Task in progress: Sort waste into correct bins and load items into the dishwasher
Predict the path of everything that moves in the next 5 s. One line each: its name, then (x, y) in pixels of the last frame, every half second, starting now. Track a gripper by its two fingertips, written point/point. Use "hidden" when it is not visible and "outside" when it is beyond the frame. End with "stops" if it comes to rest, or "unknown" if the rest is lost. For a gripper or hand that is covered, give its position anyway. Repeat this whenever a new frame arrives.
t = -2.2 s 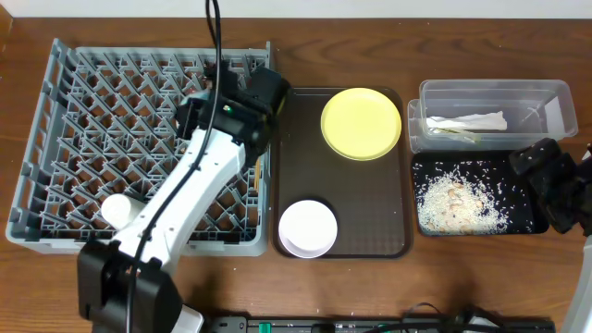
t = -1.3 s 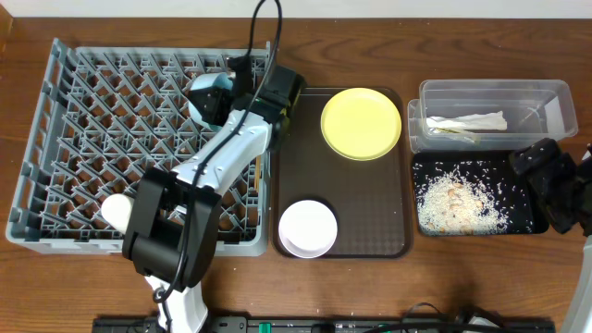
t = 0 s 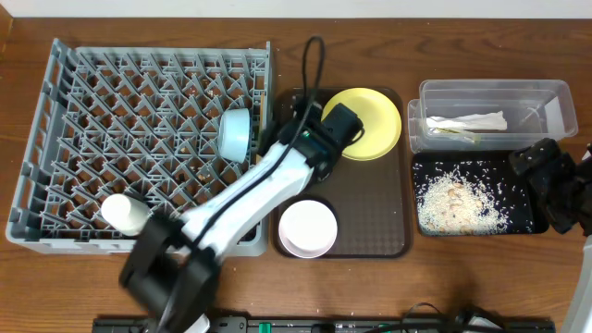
pale pink bowl: (308, 228) (308, 228) (324, 227) (332, 223) (328, 216) (324, 209) (237, 173) (199, 162) (204, 166) (207, 169) (209, 171)
robot's left gripper: (267, 138)/(282, 144) (310, 211)/(311, 212) (343, 227)/(345, 227) (355, 221)/(361, 224) (305, 212)/(321, 220) (304, 207)/(305, 208) (189, 160)/(191, 160) (182, 162)/(184, 162) (189, 170)/(190, 170) stops

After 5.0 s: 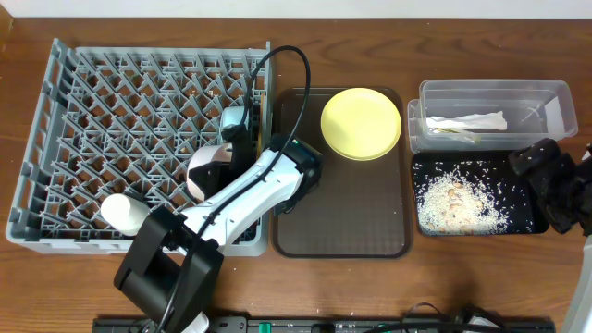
pale pink bowl: (209, 171) (202, 170) (211, 177) (228, 189) (229, 207) stops
yellow plate: (361, 123) (361, 123) (361, 123) (361, 123) (361, 123) (361, 123) (361, 123) (361, 123) (361, 123) (351, 125) (341, 128)
robot's left gripper: (191, 174)/(192, 174) (184, 175)/(186, 175) (194, 183)/(196, 183) (212, 202)/(229, 202) (243, 198)/(273, 196) (325, 133)/(354, 139) (324, 140)/(349, 143) (318, 146)/(348, 150) (294, 133)/(331, 138) (284, 142)/(322, 147) (283, 143)/(321, 148)
robot's right gripper: (513, 155)/(540, 197) (513, 155)/(540, 196) (513, 155)/(540, 196) (513, 155)/(540, 197) (513, 155)/(540, 197) (513, 155)/(540, 197) (513, 155)/(540, 197) (513, 155)/(540, 197) (442, 146)/(467, 168) (370, 158)/(389, 172) (367, 158)/(367, 158)

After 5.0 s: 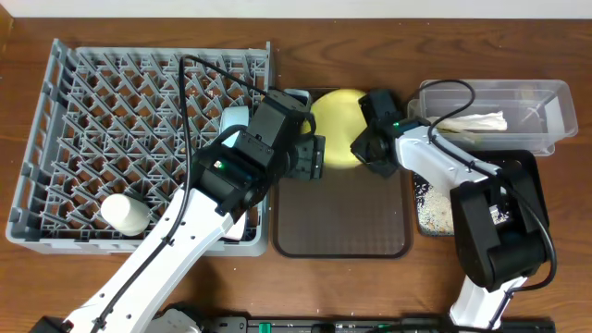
yellow plate: (341, 128) (355, 125) (352, 143) (314, 145) (262, 126) (236, 130) (210, 134) (193, 136) stops
robot's left gripper: (283, 143)/(321, 148) (280, 144)/(322, 150) (284, 136)/(329, 143) (301, 137)/(305, 138) (186, 110)/(192, 111) (181, 108)/(186, 109) (182, 118)/(186, 118) (185, 118)/(214, 126) (216, 121)/(252, 135) (196, 126)/(241, 132) (139, 181)/(195, 171)
robot's right gripper: (367, 158)/(367, 158) (390, 142)/(390, 142) (390, 147)/(390, 147) (380, 147)/(396, 145) (453, 130)/(485, 151) (492, 135)/(519, 171) (493, 139)/(522, 175) (493, 140)/(521, 176) (493, 140)/(521, 176) (476, 137)/(506, 165) (383, 158)/(420, 151)

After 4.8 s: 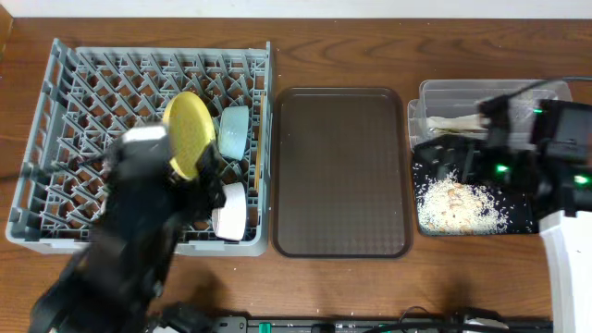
robot's left gripper: (154, 155)/(209, 148) (138, 191)/(195, 180) (138, 192)/(195, 180) (138, 192)/(195, 181) (138, 192)/(195, 180) (138, 192)/(196, 180) (138, 191)/(196, 180) (119, 182)/(172, 160) (112, 199)/(144, 172) (130, 201)/(162, 180) (141, 203)/(172, 183)
robot's right gripper: (413, 150)/(448, 155) (368, 164)/(405, 151) (369, 166)/(406, 151) (410, 165)/(464, 137) (418, 197)/(470, 183) stops

